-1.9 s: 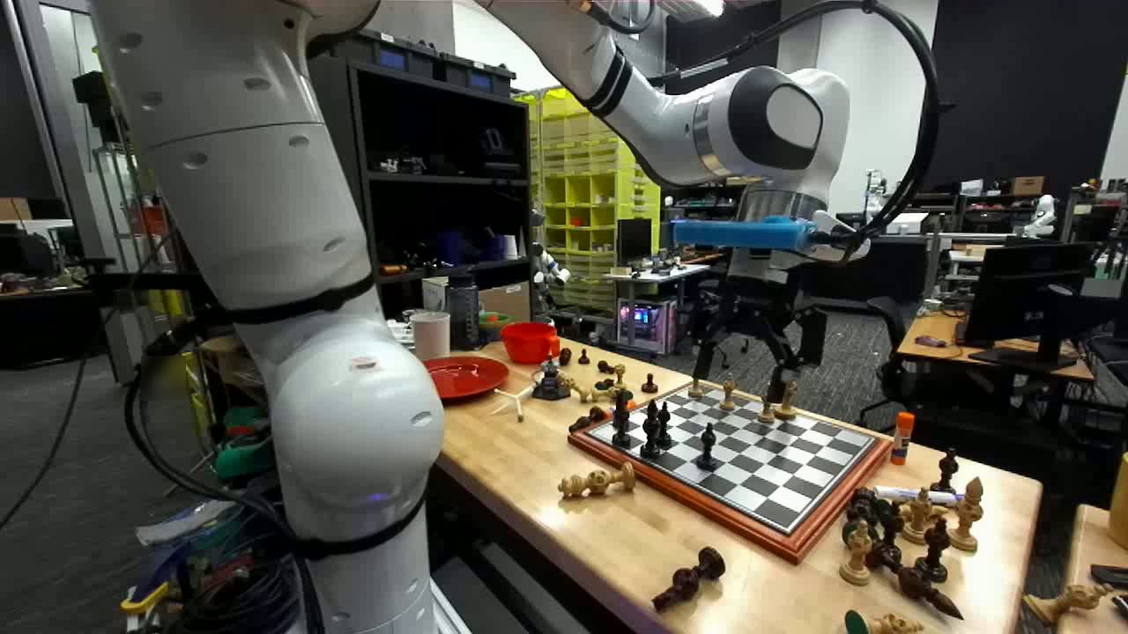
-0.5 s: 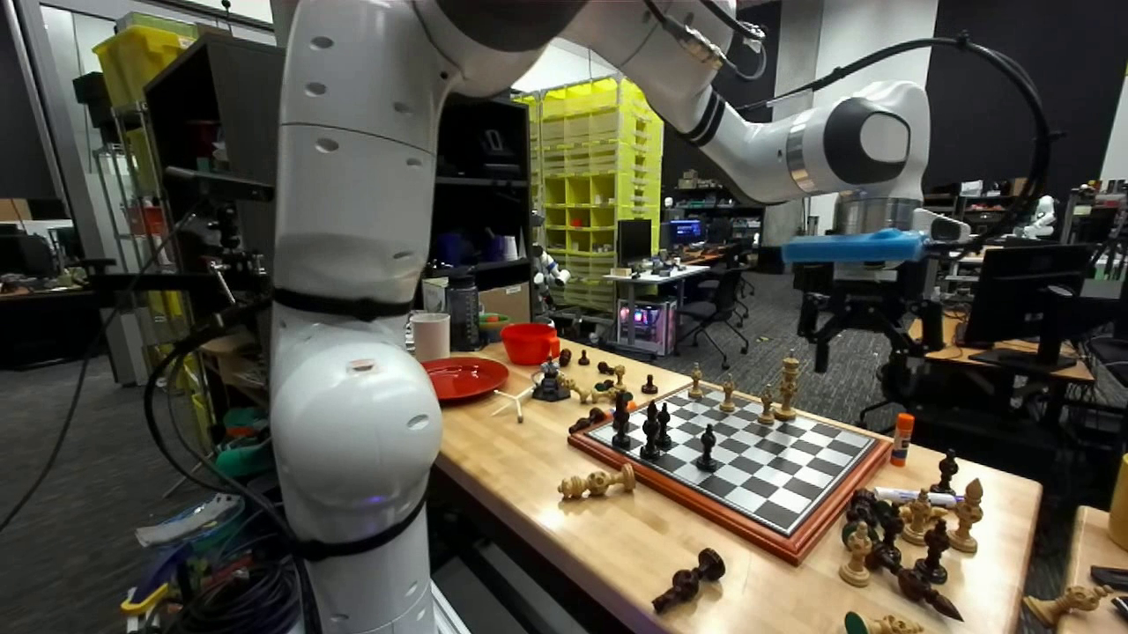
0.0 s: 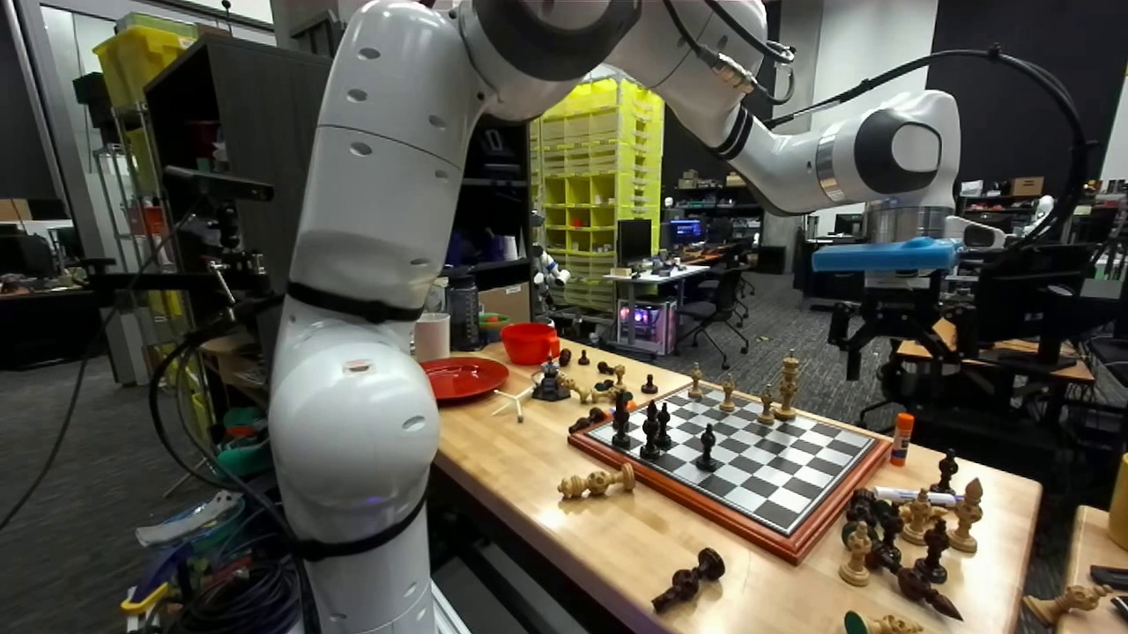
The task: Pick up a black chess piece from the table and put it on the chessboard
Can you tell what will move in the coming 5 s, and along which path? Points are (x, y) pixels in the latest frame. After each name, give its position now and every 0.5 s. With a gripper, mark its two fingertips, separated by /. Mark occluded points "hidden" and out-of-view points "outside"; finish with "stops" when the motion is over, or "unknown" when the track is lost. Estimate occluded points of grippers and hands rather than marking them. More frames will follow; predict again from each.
gripper: (935, 396)/(856, 382) (937, 411)/(863, 385) (993, 449)/(916, 414) (998, 449)/(922, 415) (978, 465)/(906, 431) (974, 475)/(904, 440) (979, 479)/(908, 444) (979, 481)/(915, 450) (959, 477)/(938, 467) (961, 478)/(942, 469) (961, 456)/(942, 447)

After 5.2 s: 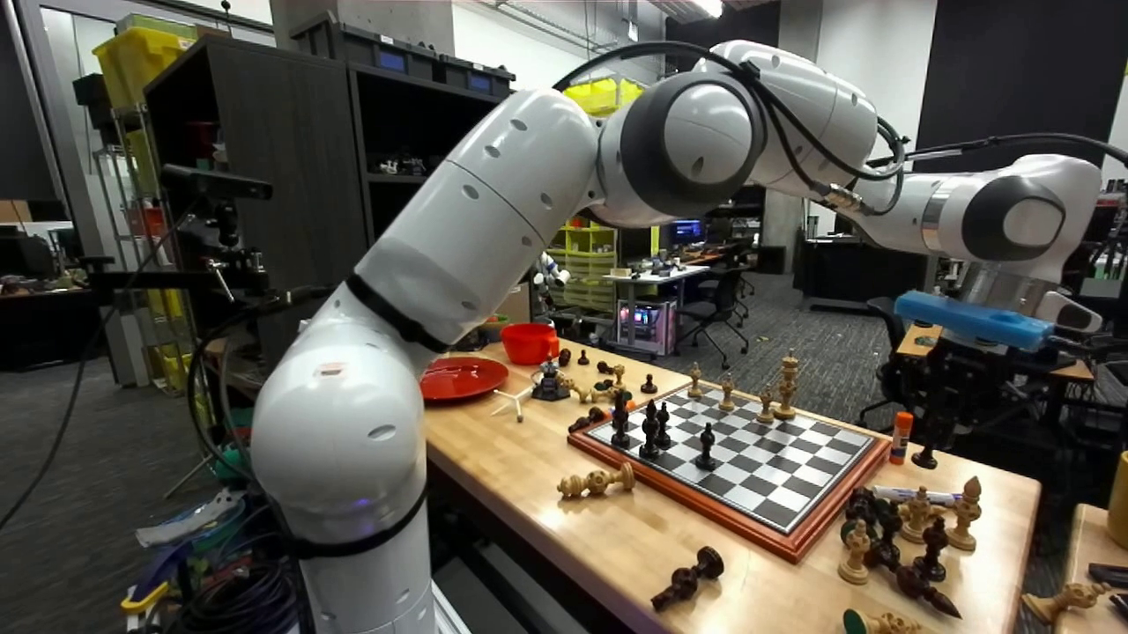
black chess piece: (931, 444) (845, 446) (804, 451) (803, 455) (797, 459) (772, 455) (770, 465) stops
gripper: (941, 447)/(922, 438) (852, 451)/(835, 442) (813, 454)/(797, 445) (814, 457)/(798, 448) (807, 462)/(791, 453) (779, 456)/(764, 448) (779, 466)/(764, 459) (780, 469)/(764, 462) (777, 469)/(762, 463) (777, 471)/(754, 461) (795, 463)/(743, 441)

